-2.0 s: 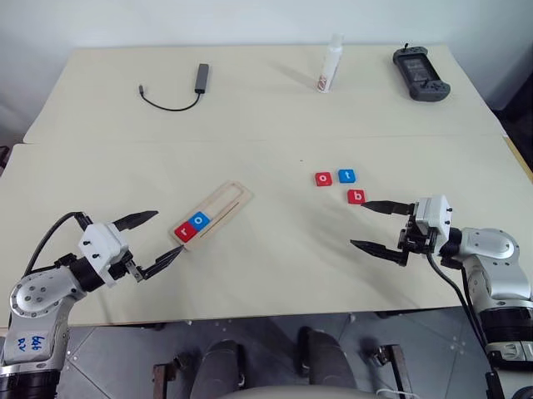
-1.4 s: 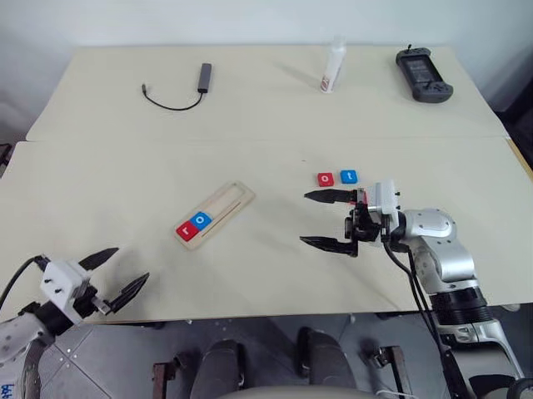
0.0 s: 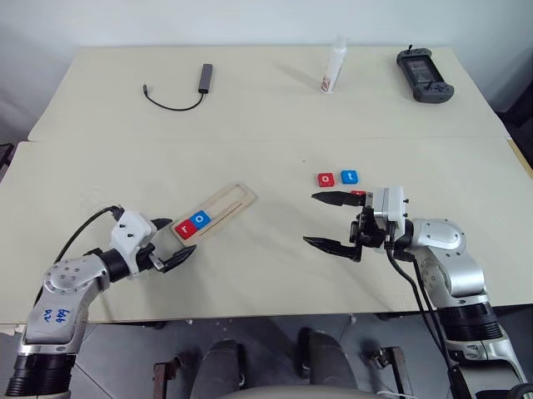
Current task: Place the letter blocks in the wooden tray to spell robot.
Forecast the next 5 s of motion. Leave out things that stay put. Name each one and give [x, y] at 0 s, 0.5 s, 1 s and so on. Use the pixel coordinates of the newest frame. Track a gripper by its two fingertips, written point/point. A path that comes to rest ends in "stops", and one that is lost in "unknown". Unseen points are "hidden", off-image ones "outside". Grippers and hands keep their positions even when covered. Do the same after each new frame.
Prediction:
wooden tray: [214, 214] [218, 215] [234, 218] [283, 232] [299, 239] [293, 237] [287, 236] [295, 238] stops
red letter r block: [186, 229] [190, 227] [207, 228] [251, 234] [268, 234] [263, 234] [257, 234] [264, 235] stops
blue letter o block: [200, 219] [206, 218] [229, 217] [276, 230] [293, 234] [287, 234] [281, 234] [289, 235] stops
left gripper: [173, 220]/[197, 245] [179, 218]/[200, 243] [201, 218]/[217, 244] [250, 221]/[256, 254] [267, 219]/[269, 254] [238, 218]/[243, 255] [220, 209]/[232, 246] [222, 204]/[242, 239] [222, 205]/[242, 240] [228, 209]/[246, 244] [234, 213]/[251, 249]
right gripper: [311, 195]/[302, 238] [312, 192]/[303, 234] [322, 193]/[310, 234] [363, 208]/[346, 248] [393, 226]/[371, 263] [424, 213]/[394, 241] [427, 178]/[396, 204] [385, 168]/[357, 187] [351, 167]/[324, 185] [361, 180]/[337, 195] [369, 193]/[351, 200]

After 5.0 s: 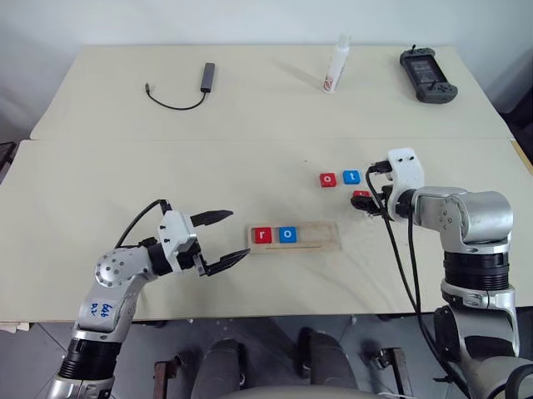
red letter b block: [361, 198] [369, 197] [372, 229] [376, 231] [377, 231] [363, 225] [326, 229] [307, 233] [306, 234] [304, 234] [296, 234]
left gripper: [234, 213]/[251, 249] [242, 211]/[257, 249] [262, 218]/[274, 257] [253, 214]/[264, 254] stops
right gripper: [369, 193]/[351, 200] [375, 195]/[363, 203] [378, 227]/[366, 236] [400, 214]/[375, 240] [376, 218]/[372, 251] [361, 215]/[361, 237] [326, 219]/[326, 238] [306, 221]/[306, 241] [321, 211]/[320, 237] [314, 226]/[314, 233] [305, 232]/[305, 235]

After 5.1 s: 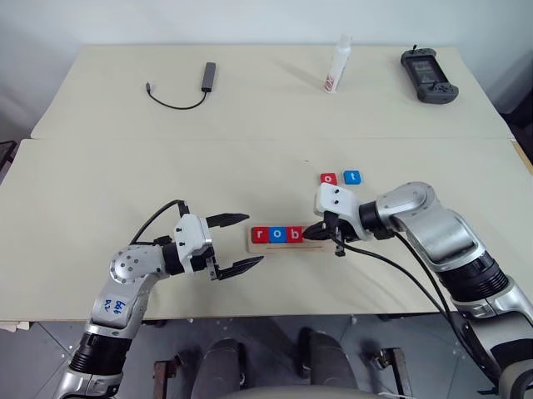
red letter o block: [328, 180] [328, 180] [327, 180] [326, 180] [327, 180] [327, 180] [323, 183] [343, 199] [367, 236] stops
left gripper: [250, 216]/[264, 256] [247, 214]/[261, 253] [243, 212]/[257, 250] [239, 212]/[254, 249] [241, 218]/[257, 255] [239, 216]/[255, 254] [238, 218]/[254, 256] [247, 216]/[260, 255] [253, 216]/[264, 255] [250, 219]/[261, 260] [248, 221]/[259, 262]
right gripper: [303, 233]/[303, 236] [324, 218]/[316, 227] [361, 195]/[342, 211] [385, 174]/[358, 195] [360, 166]/[334, 183] [333, 171]/[308, 183] [328, 178]/[310, 186] [349, 195]/[335, 202] [379, 227]/[358, 237] [380, 219]/[370, 247] [368, 226]/[369, 251]

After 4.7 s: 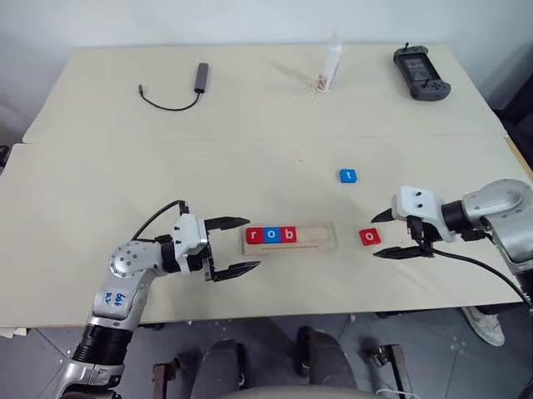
red letter o block: [370, 237] [366, 239] [318, 229] [315, 232] [313, 232] [310, 233] [308, 234] [304, 236] stops
left gripper: [251, 221]/[261, 262] [246, 221]/[257, 262] [244, 220]/[257, 260] [243, 221]/[257, 262] [243, 219]/[256, 259] [242, 221]/[255, 260] [242, 219]/[255, 259] [242, 218]/[255, 257] [241, 215]/[253, 254] stops
right gripper: [371, 220]/[372, 254] [366, 229]/[366, 249] [317, 220]/[318, 239] [312, 214]/[313, 247] [321, 218]/[322, 227] [315, 229]/[315, 232] [314, 232]/[314, 236] [312, 238]/[312, 241] [365, 230]/[351, 241] [418, 222]/[389, 240] [378, 181]/[350, 195]

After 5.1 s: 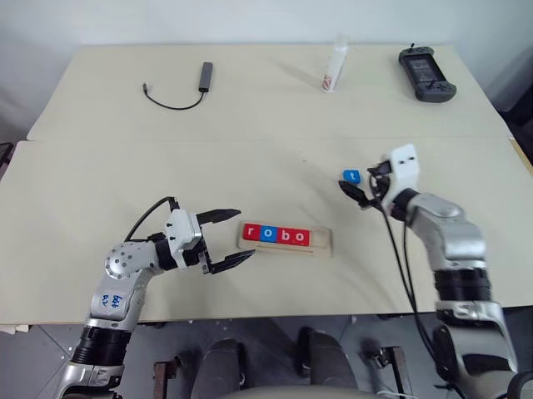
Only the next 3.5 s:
blue letter t block: [351, 176] [345, 176] [371, 206] [370, 228] [370, 233] [361, 231] [330, 234] [320, 238]
left gripper: [242, 211]/[256, 250] [241, 213]/[256, 251] [252, 211]/[266, 251] [252, 216]/[264, 256] [249, 217]/[261, 258] stops
right gripper: [366, 170]/[338, 181] [351, 173]/[336, 179] [377, 203]/[362, 209] [391, 214]/[362, 226] [373, 217]/[363, 247] [357, 220]/[355, 241] [326, 224]/[325, 242] [314, 219]/[311, 251]

